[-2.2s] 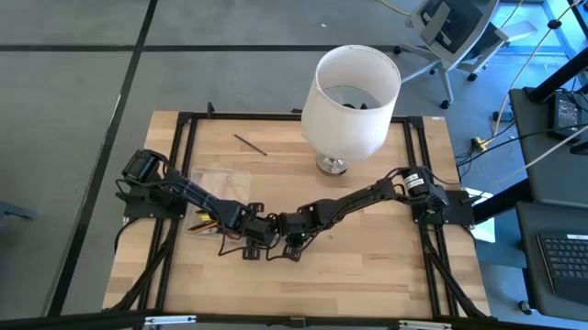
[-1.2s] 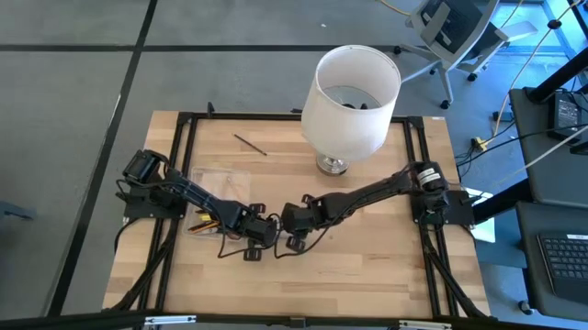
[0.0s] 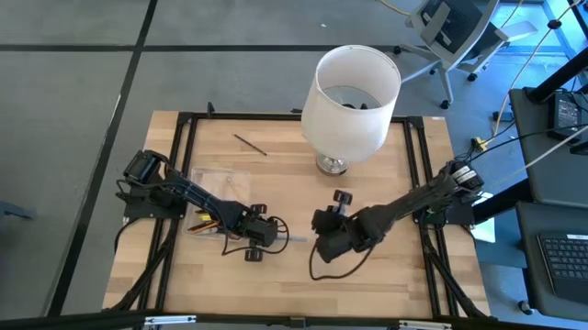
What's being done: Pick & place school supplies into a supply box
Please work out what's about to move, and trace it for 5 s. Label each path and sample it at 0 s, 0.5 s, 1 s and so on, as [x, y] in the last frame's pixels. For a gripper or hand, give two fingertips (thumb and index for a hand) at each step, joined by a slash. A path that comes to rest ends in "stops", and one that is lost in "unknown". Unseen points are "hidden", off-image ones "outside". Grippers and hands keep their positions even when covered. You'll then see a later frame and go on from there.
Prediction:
light blue pen: [287, 238] [287, 238] [285, 239] [268, 229] [246, 216] hidden hidden hidden hidden hidden hidden
hand on the left: outside outside outside outside outside outside outside [16, 47]/[21, 57] [41, 53]/[44, 63] [79, 49]/[83, 60] [114, 51]/[117, 63]
robot's left gripper: [268, 236]/[268, 238] [267, 237]/[267, 238] [267, 238]/[267, 239] [264, 233]/[263, 234] [217, 219]/[217, 220] [201, 220]/[201, 221] [204, 222]/[204, 223] [203, 221]/[204, 224] [205, 221]/[207, 227] [214, 226]/[216, 231] [217, 227]/[219, 233]
robot's right gripper: [320, 220]/[321, 214] [323, 229]/[325, 223] [329, 245]/[326, 239] [338, 235]/[336, 228] [336, 231]/[335, 224] [335, 225]/[334, 218] [334, 226]/[333, 219] [333, 226]/[333, 220] [327, 231]/[326, 224] [316, 233]/[316, 227] [307, 238]/[307, 231]

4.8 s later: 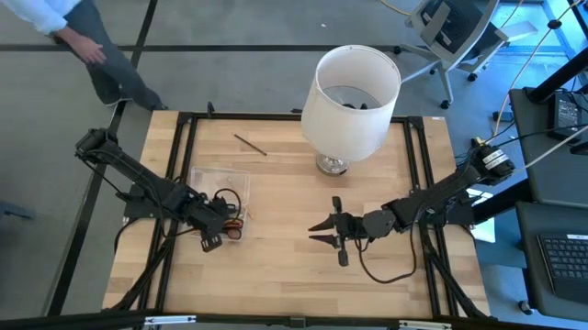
clear plastic supply box: [216, 204] [216, 204] [216, 204] [216, 204] [216, 204] [216, 204] [216, 204] [216, 204] [216, 204] [215, 212] [214, 219]
hand on the left: [102, 47]/[106, 59] [131, 59]/[133, 70] [177, 55]/[176, 67] [230, 43]/[228, 54] [286, 43]/[285, 54] [330, 52]/[328, 63] [325, 60]/[318, 70] [362, 34]/[357, 45] outside outside outside
hand on the right: outside outside outside outside outside outside outside [401, 9]/[401, 25] outside outside [405, 51]/[407, 61]
robot's left gripper: [216, 227]/[218, 232] [217, 227]/[218, 233] [218, 226]/[219, 232] [216, 229]/[217, 234] [214, 231]/[215, 237] [214, 231]/[215, 237] [216, 229]/[217, 235] [231, 227]/[231, 233] [226, 224]/[227, 227] [218, 229]/[218, 229] [218, 247]/[218, 247]
robot's right gripper: [309, 237]/[309, 231] [307, 235]/[307, 223] [297, 233]/[299, 223] [262, 231]/[265, 221] [252, 223]/[256, 215] [253, 223]/[256, 214] [252, 221]/[255, 213] [253, 221]/[257, 212] [264, 219]/[267, 210] [274, 223]/[277, 213] [277, 223]/[280, 213]

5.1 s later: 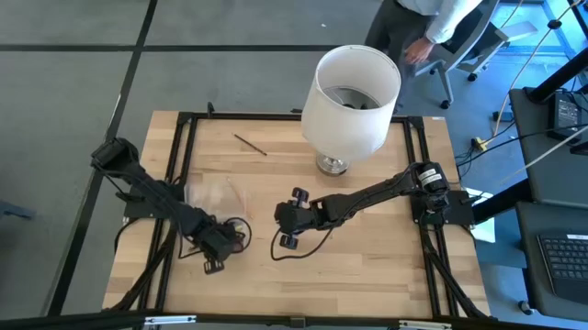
clear plastic supply box: [214, 221] [212, 244] stops
orange pencil: [240, 198] [240, 198] [240, 198] [240, 198] [240, 198] [240, 198] [240, 198] [240, 198] [240, 198] [242, 192] [243, 186]
hand on the right: [405, 51]/[407, 61] [411, 61]/[413, 72] [396, 48]/[397, 58] [390, 40]/[391, 53] [385, 32]/[386, 49] outside outside outside outside outside outside
robot's left gripper: [218, 253]/[218, 253] [216, 281]/[216, 281] [220, 279]/[220, 279] [240, 257]/[240, 258] [257, 219]/[258, 229] [259, 184]/[259, 194] [234, 160]/[232, 168] [235, 169]/[231, 175] [229, 176]/[225, 182] [232, 181]/[228, 186] [234, 184]/[233, 187]
robot's right gripper: [278, 223]/[281, 214] [280, 224]/[283, 214] [281, 230]/[283, 220] [311, 229]/[312, 217] [343, 214]/[344, 203] [347, 204]/[350, 194] [345, 189]/[349, 180] stops

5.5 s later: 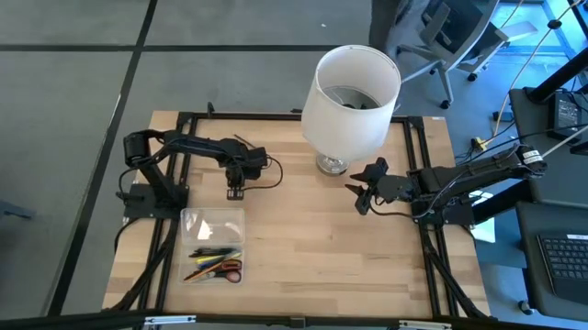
orange pencil: [245, 180] [246, 179] [247, 179] [248, 179] [249, 177] [247, 181] [235, 205] [224, 227] [211, 249] [211, 260] [213, 264]
robot's left gripper: [239, 185]/[239, 186] [242, 183]/[242, 187] [243, 182]/[243, 187] [245, 184]/[245, 185] [245, 180]/[245, 181] [244, 176]/[244, 177] [234, 195]/[234, 196] [208, 237]/[208, 237] [196, 260]/[196, 260] [199, 262]/[199, 263] [191, 267]/[192, 271]
robot's right gripper: [345, 185]/[350, 177] [345, 185]/[350, 177] [345, 185]/[350, 177] [345, 186]/[350, 177] [346, 186]/[350, 178] [346, 186]/[350, 178] [346, 186]/[350, 178] [345, 188]/[350, 180] [338, 185]/[341, 177] stops

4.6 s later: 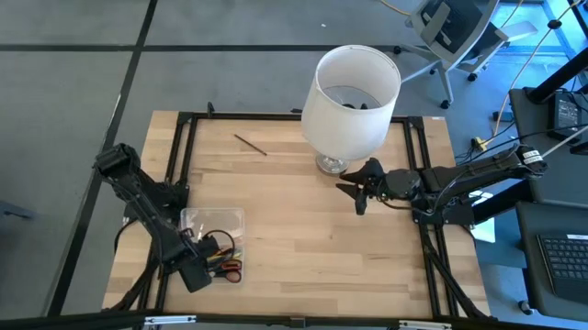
robot's left gripper: [199, 262]/[200, 263] [188, 268]/[189, 273] [202, 258]/[204, 262] [224, 233]/[225, 238] [235, 219]/[237, 225] [257, 223]/[257, 229] [250, 204]/[249, 210] [233, 179]/[232, 185] [226, 165]/[226, 171] [226, 160]/[226, 166] [230, 159]/[231, 165]
robot's right gripper: [336, 185]/[339, 178] [335, 185]/[338, 177] [334, 185]/[337, 176] [319, 186]/[322, 178] [302, 185]/[306, 176] [282, 182]/[286, 173] [265, 183]/[272, 171] [246, 171]/[257, 158] [250, 162]/[262, 151] [253, 151]/[264, 143] [255, 169]/[264, 159]

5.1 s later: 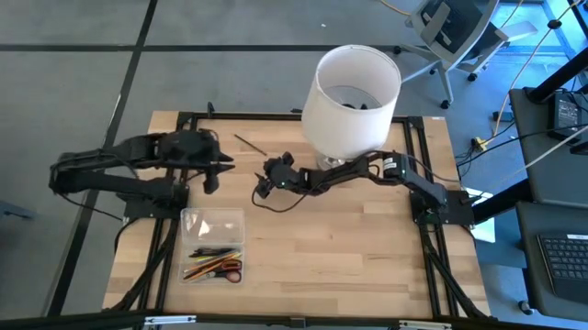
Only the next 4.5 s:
robot's left gripper: [233, 160]/[234, 166] [238, 153]/[240, 158] [241, 148]/[242, 155] [250, 150]/[249, 156] [255, 149]/[254, 153] [259, 145]/[257, 150] [260, 143]/[259, 151] [265, 145]/[263, 154] [263, 150]/[261, 157] [262, 159]/[261, 160]
robot's right gripper: [255, 174]/[264, 163] [259, 188]/[268, 176] [285, 198]/[293, 186] [299, 202]/[307, 189] [299, 206]/[307, 193] stops

